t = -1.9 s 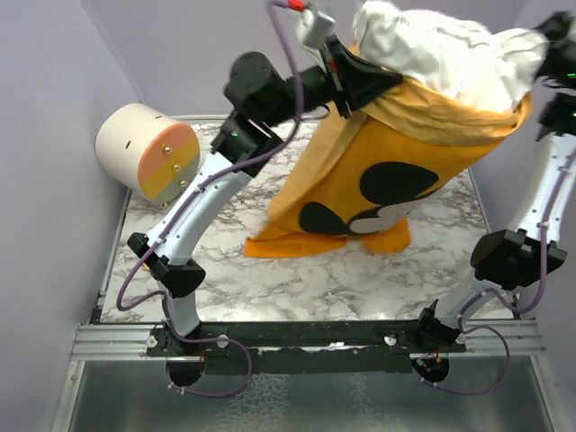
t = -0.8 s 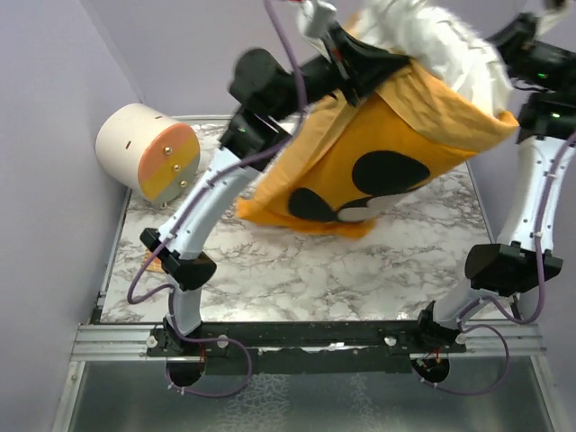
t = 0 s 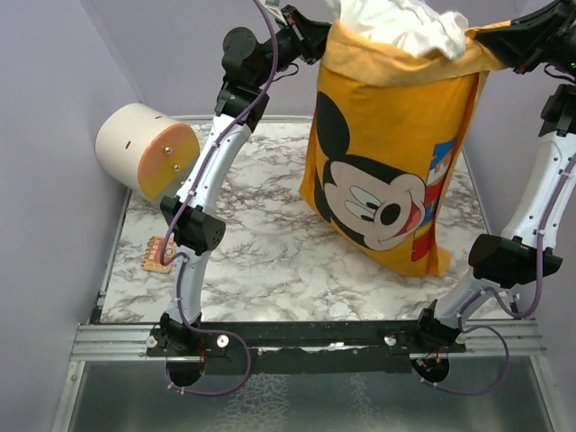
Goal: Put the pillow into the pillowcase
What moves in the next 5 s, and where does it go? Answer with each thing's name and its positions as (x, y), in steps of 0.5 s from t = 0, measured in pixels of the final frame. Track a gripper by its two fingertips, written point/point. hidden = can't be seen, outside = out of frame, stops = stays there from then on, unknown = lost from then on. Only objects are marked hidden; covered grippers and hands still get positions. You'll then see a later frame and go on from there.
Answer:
white pillow: (392, 135) (418, 117) (362, 162) (351, 195) stops
orange Mickey Mouse pillowcase: (390, 151) (418, 137) (378, 166) (367, 196) (366, 198) (369, 195) stops
robot's left gripper: (343, 24)/(343, 24) (356, 30)/(356, 30) (294, 130)/(294, 130) (261, 170)/(267, 169) (193, 174)/(220, 169) (233, 197)/(250, 192) (251, 202)/(266, 197) (274, 208)/(285, 205) (264, 211)/(280, 210) (262, 200)/(279, 201) (270, 175)/(285, 178)
robot's right gripper: (478, 31)/(479, 30) (506, 28)/(507, 26) (387, 188)/(387, 183) (345, 218)/(341, 191) (313, 199)/(317, 170) (280, 179)/(294, 148) (271, 174)/(288, 154) (288, 176)/(305, 155) (305, 177)/(315, 156) (344, 213)/(353, 177) (347, 191)/(357, 159)

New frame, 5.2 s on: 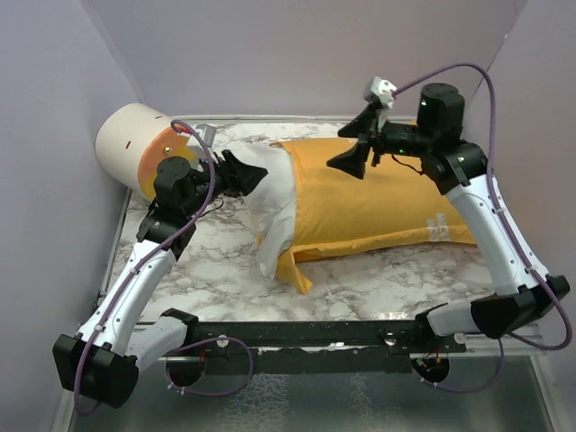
white pillow: (353, 193) (360, 193) (366, 193) (367, 193) (364, 191) (361, 189) (368, 182) (382, 169) (383, 159) (383, 158) (379, 161)
orange Mickey Mouse pillowcase: (372, 194) (374, 194) (377, 194) (378, 192) (378, 189) (378, 185) (385, 178) (396, 167) (396, 159) (396, 158) (392, 162)
robot's left gripper: (255, 168)/(266, 169) (263, 184)/(272, 183) (285, 191)/(290, 190) (302, 188)/(305, 189) (305, 193)/(312, 196) (270, 221)/(290, 226) (271, 239)/(282, 240) (296, 212)/(303, 212) (278, 230)/(287, 229) (293, 232)/(303, 223) (315, 222)/(315, 222)
robot's right gripper: (327, 163)/(337, 135) (285, 168)/(299, 146) (289, 166)/(290, 164) (270, 165)/(271, 164) (286, 195)/(286, 192) (312, 236)/(300, 199) (302, 283)/(281, 257) (320, 215)/(320, 211) (336, 193)/(336, 191) (335, 186)/(336, 184) (334, 187)/(335, 185)

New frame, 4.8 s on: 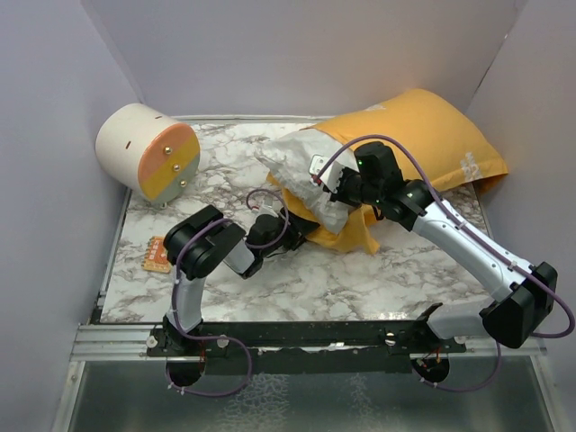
white pillow: (383, 158) (373, 165) (365, 172) (369, 175) (365, 166) (362, 165) (363, 174) (367, 166) (369, 178) (369, 189) (375, 183)
orange Mickey Mouse pillowcase: (396, 158) (385, 167) (378, 174) (385, 174) (379, 168) (376, 169) (376, 177) (377, 170) (384, 178) (385, 184) (387, 178)
robot's left gripper: (312, 230)/(317, 223) (307, 228)/(307, 228) (301, 233)/(301, 233) (307, 235)/(307, 235) (302, 239)/(302, 239) (284, 252)/(284, 252) (286, 263)/(286, 263) (292, 250)/(292, 250) (313, 254)/(313, 254) (320, 255)/(320, 255) (313, 258)/(313, 258)
robot's right gripper: (334, 187)/(335, 185) (349, 181)/(350, 179) (342, 210)/(342, 191) (312, 255)/(302, 234) (321, 219)/(321, 214) (328, 203)/(329, 198) (321, 234)/(322, 228) (335, 209)/(337, 202) (339, 241)/(333, 222) (318, 213)/(310, 179) (310, 212)/(313, 194)

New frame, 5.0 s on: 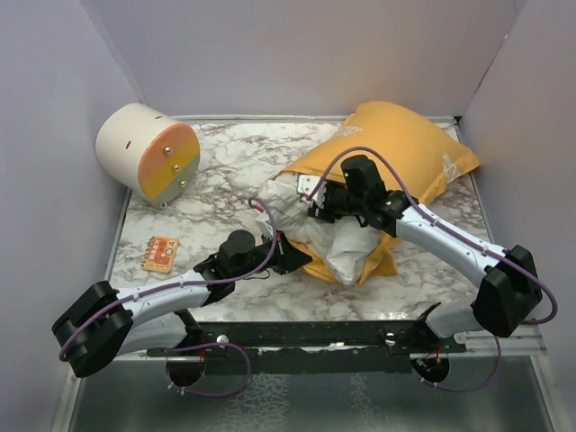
white pillow: (375, 183) (380, 178) (402, 172) (402, 172) (402, 172) (404, 176) (402, 184) (403, 181) (409, 173) stops
orange Mickey Mouse pillowcase: (387, 178) (383, 177) (405, 167) (405, 167) (407, 167) (409, 170) (406, 175) (402, 174) (407, 167) (411, 164) (411, 164)
robot's left gripper: (313, 258)/(313, 258) (303, 255)/(303, 255) (275, 251)/(284, 251) (287, 232)/(304, 226) (312, 228)/(318, 225) (327, 228)/(327, 228) (325, 231)/(325, 231) (303, 225)/(303, 225) (290, 228)/(290, 228) (299, 231)/(314, 231) (321, 229)/(341, 226)
robot's right gripper: (311, 210)/(314, 194) (340, 187)/(341, 183) (350, 198)/(352, 195) (348, 199)/(350, 196) (348, 200)/(349, 197) (344, 222)/(340, 183) (325, 240)/(325, 207) (350, 187)/(352, 184) (355, 193)/(357, 190) (345, 193)/(346, 190) (345, 194)/(346, 191)

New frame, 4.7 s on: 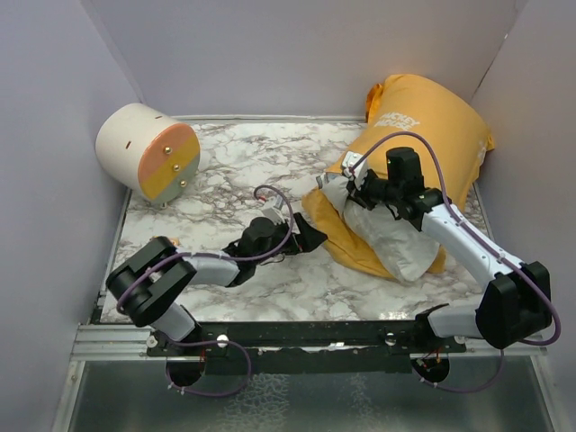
white pillow: (411, 171) (411, 171) (411, 172) (408, 174) (407, 173) (406, 174) (403, 176) (398, 180) (395, 182) (402, 175) (398, 177)
orange Mickey Mouse pillowcase: (410, 164) (411, 164) (411, 165) (407, 167) (403, 167) (401, 168) (398, 169) (396, 172) (394, 174) (397, 169) (400, 169)
robot's left gripper: (307, 237)/(327, 235) (323, 231)/(340, 226) (340, 220)/(347, 217) (328, 223)/(328, 223) (313, 222)/(313, 222) (303, 228)/(303, 228) (311, 233)/(311, 233) (317, 234)/(317, 234) (311, 237)/(311, 237) (301, 239)/(301, 239) (293, 243)/(303, 246)
robot's right gripper: (345, 194)/(346, 190) (345, 194)/(346, 191) (344, 193)/(346, 190) (350, 193)/(352, 190) (362, 191)/(363, 188) (364, 187)/(367, 183) (348, 226)/(350, 197) (328, 232)/(325, 217) (330, 216)/(331, 214) (349, 191)/(349, 189) (333, 231)/(334, 212)

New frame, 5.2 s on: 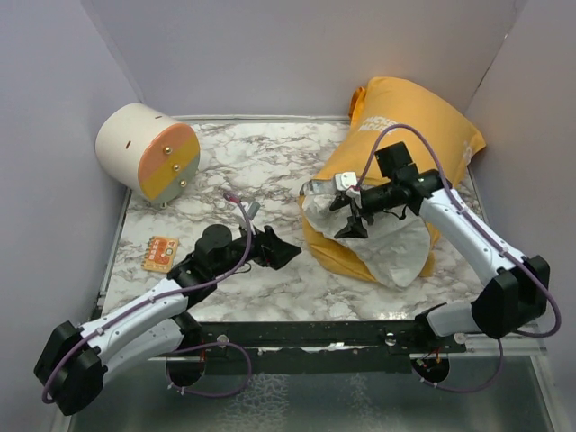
white pillow: (397, 178) (397, 178) (397, 178) (376, 180) (356, 182) (353, 176) (351, 168) (348, 156) (353, 155) (367, 160) (378, 168)
orange Mickey Mouse pillowcase: (400, 169) (400, 169) (401, 169) (385, 169) (368, 168) (366, 162) (365, 157) (363, 147) (372, 148) (389, 158) (398, 168)
robot's left gripper: (284, 240)/(301, 248) (280, 206)/(298, 214) (310, 210)/(315, 218) (294, 206)/(294, 206) (270, 189)/(271, 189) (272, 173)/(272, 173) (271, 145)/(271, 145) (275, 102)/(275, 102) (302, 97)/(302, 97) (332, 98)/(332, 98) (332, 105)/(332, 106)
robot's right gripper: (335, 235)/(330, 209) (349, 224)/(348, 192) (352, 225)/(351, 194) (356, 221)/(358, 191) (363, 239)/(362, 208) (371, 274)/(362, 239) (374, 274)/(366, 238) (369, 267)/(361, 230) (360, 146)/(367, 99) (336, 133)/(343, 95) (334, 145)/(340, 109)

